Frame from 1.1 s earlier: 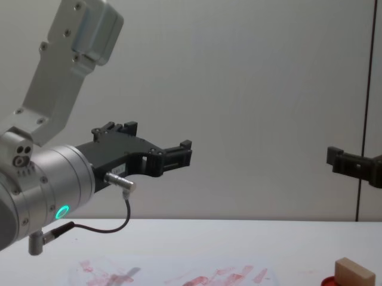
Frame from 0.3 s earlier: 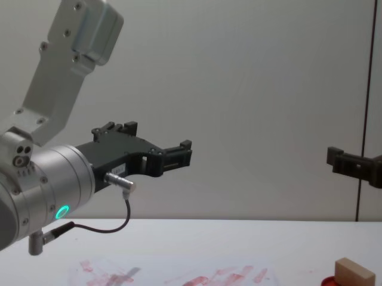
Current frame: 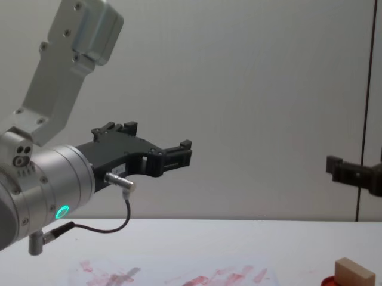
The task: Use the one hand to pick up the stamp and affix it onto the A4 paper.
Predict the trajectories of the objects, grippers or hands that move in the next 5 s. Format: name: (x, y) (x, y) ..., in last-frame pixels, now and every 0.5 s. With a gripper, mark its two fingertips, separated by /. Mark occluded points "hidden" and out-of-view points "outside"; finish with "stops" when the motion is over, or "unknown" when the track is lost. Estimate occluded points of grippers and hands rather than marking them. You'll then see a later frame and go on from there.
wooden block stamp: (355, 276) (355, 276) (355, 276) (355, 276) (355, 276) (354, 272) (334, 254) (298, 243) (274, 254) (260, 272) (257, 280)
right gripper: (330, 164)/(381, 153) (327, 208)/(377, 194) (326, 248)/(372, 230) (332, 274)/(377, 255) (340, 278)/(370, 265) (346, 266)/(363, 259) (329, 245)/(343, 239) (294, 233)/(307, 228) (268, 244)/(281, 238) (252, 263)/(266, 256) (249, 272)/(263, 265)

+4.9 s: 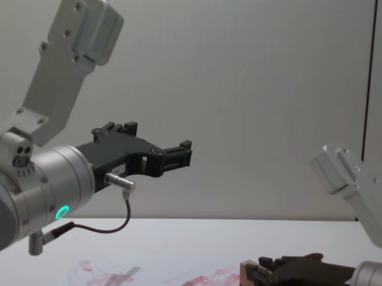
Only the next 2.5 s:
wooden block stamp: (257, 280) (257, 282) (271, 256) (288, 223) (321, 230) (343, 259)
right gripper: (249, 272)/(263, 265) (249, 274)/(262, 267) (264, 247)/(277, 241) (283, 213)/(296, 208) (316, 220)/(330, 216) (337, 250)/(350, 245)

